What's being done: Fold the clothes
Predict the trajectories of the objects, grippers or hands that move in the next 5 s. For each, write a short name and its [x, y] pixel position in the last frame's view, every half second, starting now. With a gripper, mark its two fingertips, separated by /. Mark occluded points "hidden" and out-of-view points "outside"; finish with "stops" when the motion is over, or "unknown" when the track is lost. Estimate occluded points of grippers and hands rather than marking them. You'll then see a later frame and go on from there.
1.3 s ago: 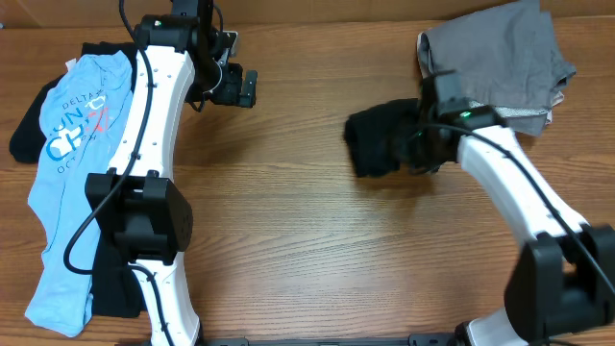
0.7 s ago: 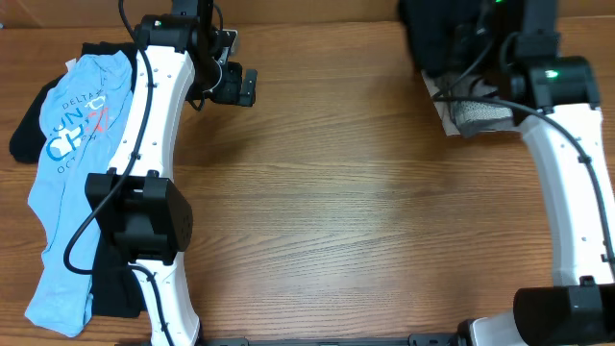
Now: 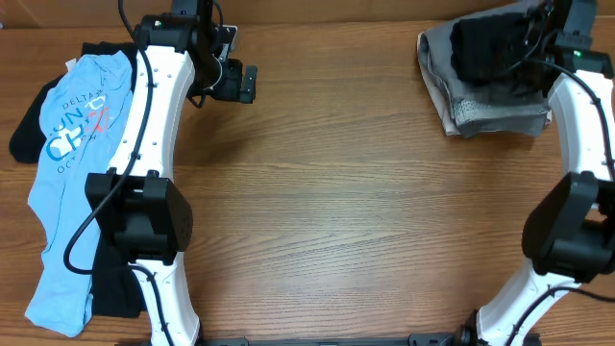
folded black garment: [494, 50] [505, 67] [507, 67] [504, 71] [502, 76] stops
robot's right gripper: [501, 62]/[504, 63] [497, 88]/[525, 103] [535, 9]/[576, 20] [488, 69]/[528, 80] [502, 47]/[546, 60] outside outside [569, 37]/outside [488, 127]/[553, 128] [461, 178]/[515, 178] [452, 189]/[502, 191]

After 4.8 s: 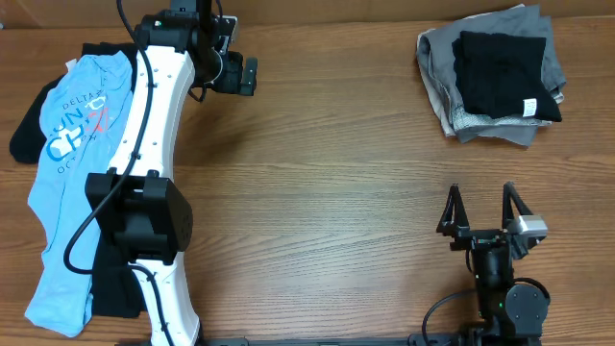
robot's left gripper: [210, 81]/[254, 84] [210, 81]/[254, 84] [210, 81]/[254, 84] [209, 81]/[254, 84] [181, 26]/[240, 38] [180, 140]/[234, 152] [175, 194]/[227, 202] [175, 200]/[226, 207] stops
robot's right gripper: [455, 185]/[507, 186] [449, 194]/[498, 196] stops

